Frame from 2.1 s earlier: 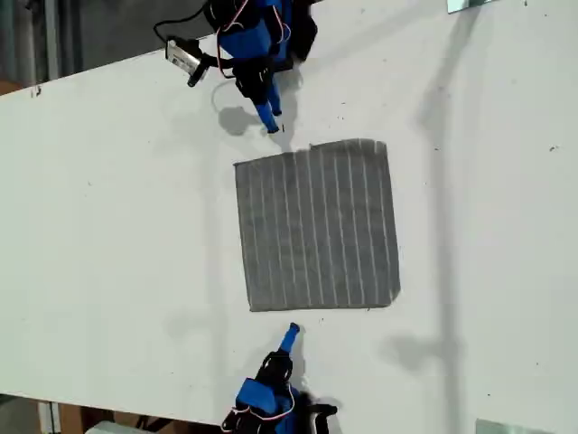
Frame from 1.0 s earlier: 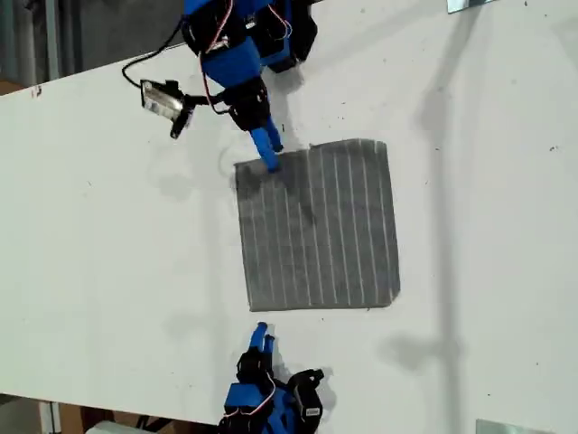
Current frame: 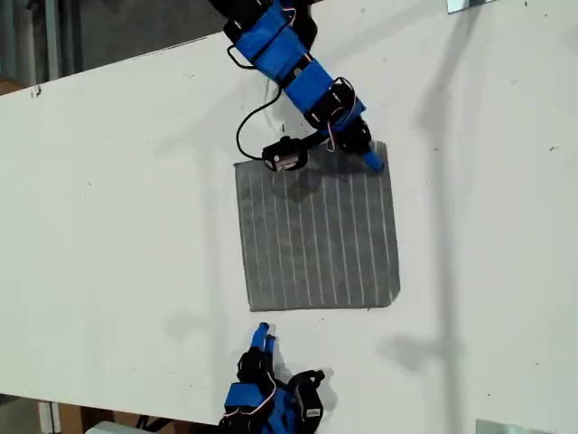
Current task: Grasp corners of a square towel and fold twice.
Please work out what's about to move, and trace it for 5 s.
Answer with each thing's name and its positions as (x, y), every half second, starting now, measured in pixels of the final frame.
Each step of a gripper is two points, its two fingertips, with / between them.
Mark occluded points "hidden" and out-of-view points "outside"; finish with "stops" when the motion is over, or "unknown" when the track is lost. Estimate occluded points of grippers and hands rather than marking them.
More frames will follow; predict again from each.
gray striped towel: (317, 227) (316, 224) (314, 223) (314, 223) (317, 223) (314, 225) (307, 229) (300, 232) (283, 235) (266, 238) (262, 240)
robot's left gripper: (270, 334)/(267, 326) (280, 335)/(278, 328) (309, 322)/(313, 310) (366, 301)/(373, 285) (388, 289)/(396, 274) (398, 280)/(399, 280) (400, 279)/(400, 278) (359, 286)/(360, 286) (295, 299)/(296, 299) (248, 310)/(248, 310) (257, 313)/(257, 313)
robot's right gripper: (355, 128)/(369, 157) (350, 141)/(350, 141) (346, 141)/(346, 141) (347, 139)/(348, 140) (348, 140)/(348, 140) (349, 139)/(349, 139) (344, 140)/(344, 140) (299, 163)/(299, 163) (246, 176)/(246, 176) (214, 177)/(214, 178) (221, 179)/(221, 180)

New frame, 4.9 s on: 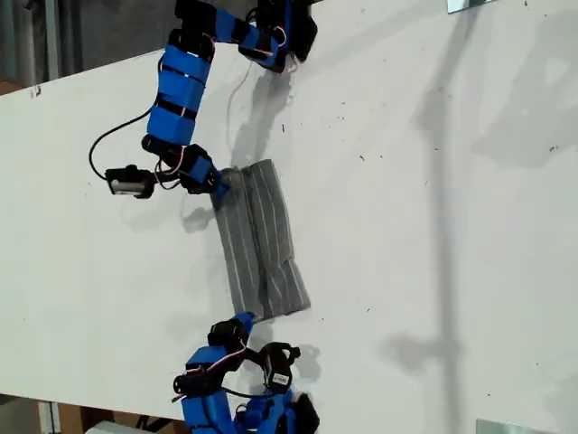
gray striped towel: (260, 241) (268, 238) (272, 238) (273, 239) (273, 240) (272, 221) (271, 189) (269, 184) (264, 207) (264, 224) (268, 233)
robot's left gripper: (247, 313)/(247, 313) (283, 307)/(283, 306) (293, 303)/(293, 297) (304, 307)/(304, 291) (302, 318)/(301, 302) (303, 335)/(297, 323) (301, 337)/(294, 324) (298, 336)/(294, 324) (297, 336)/(296, 326) (295, 335)/(302, 329) (295, 335)/(301, 330)
robot's right gripper: (217, 181)/(217, 182) (238, 171)/(238, 171) (246, 170)/(252, 185) (245, 158)/(258, 187) (240, 153)/(252, 188) (253, 148)/(262, 173) (264, 109)/(264, 110) (259, 124)/(259, 125) (243, 179)/(243, 180) (242, 200)/(242, 201) (261, 217)/(261, 218)

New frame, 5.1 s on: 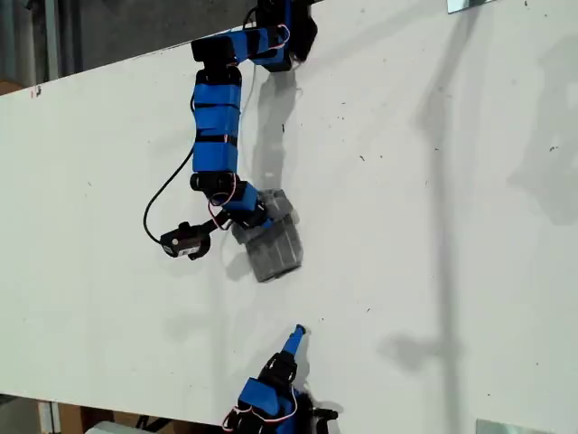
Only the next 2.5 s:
robot's right gripper: (259, 221)/(260, 222) (255, 236)/(270, 254) (243, 225)/(257, 244) (276, 154)/(281, 180) (291, 115)/(285, 134) (293, 109)/(292, 117)

